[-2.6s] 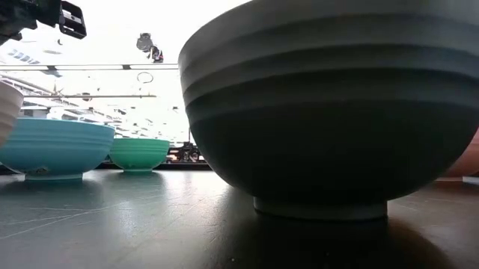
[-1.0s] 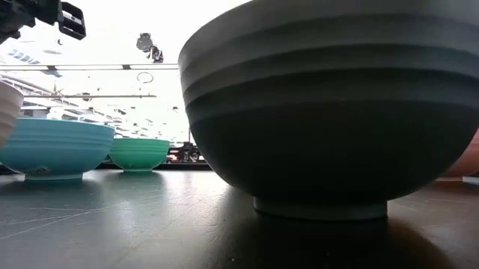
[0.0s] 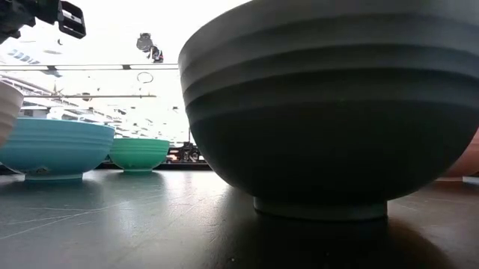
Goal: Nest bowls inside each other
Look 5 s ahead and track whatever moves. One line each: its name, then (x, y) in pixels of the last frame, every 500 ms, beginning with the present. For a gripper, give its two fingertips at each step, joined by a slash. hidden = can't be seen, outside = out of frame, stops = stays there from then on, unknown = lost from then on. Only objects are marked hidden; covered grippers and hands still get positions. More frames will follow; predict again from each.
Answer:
left gripper: (58, 0)/(82, 36) (59, 0)/(82, 33) (60, 0)/(82, 32) (62, 0)/(83, 33) (63, 0)/(83, 33) (67, 0)/(84, 40) (70, 1)/(85, 46) (70, 6)/(85, 50) (70, 12)/(85, 53) stops

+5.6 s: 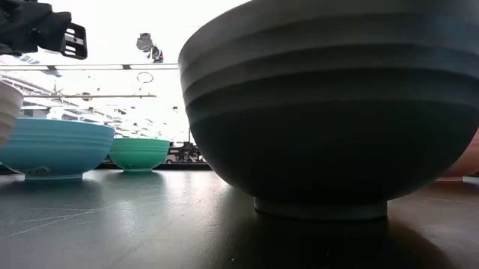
left gripper: (70, 16)/(85, 55) (70, 18)/(85, 56) (69, 20)/(85, 57) (69, 21)/(84, 58) (69, 23)/(84, 60) (69, 21)/(84, 58) (73, 17)/(85, 55) (82, 22)/(87, 56) (101, 33)/(88, 63) (134, 24)/(104, 48) (176, 23)/(141, 41)

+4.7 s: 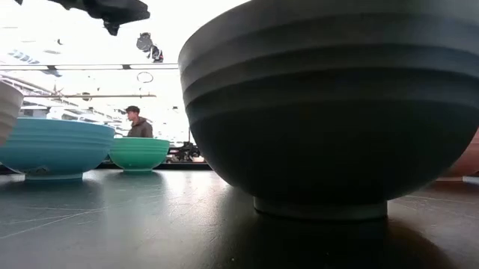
left gripper: (149, 14)/(115, 34) (195, 29)/(159, 46) (197, 23)/(160, 40) (188, 13)/(153, 31) (183, 7)/(149, 27) (182, 8)/(148, 27) (181, 10)/(147, 28) stops

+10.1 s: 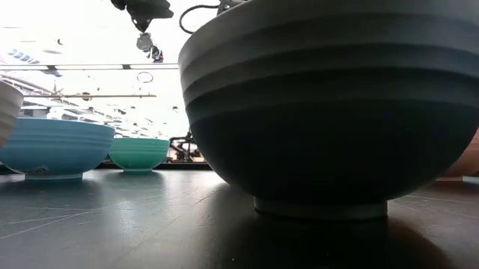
left gripper: (173, 13)/(143, 31) (172, 12)/(143, 31) (171, 11)/(142, 31) (171, 10)/(142, 30) (171, 10)/(142, 30) (173, 9)/(143, 29) (174, 8)/(144, 29) (173, 8)/(146, 25) (174, 28)/(135, 37) (149, 48)/(102, 55) (144, 76)/(96, 74)

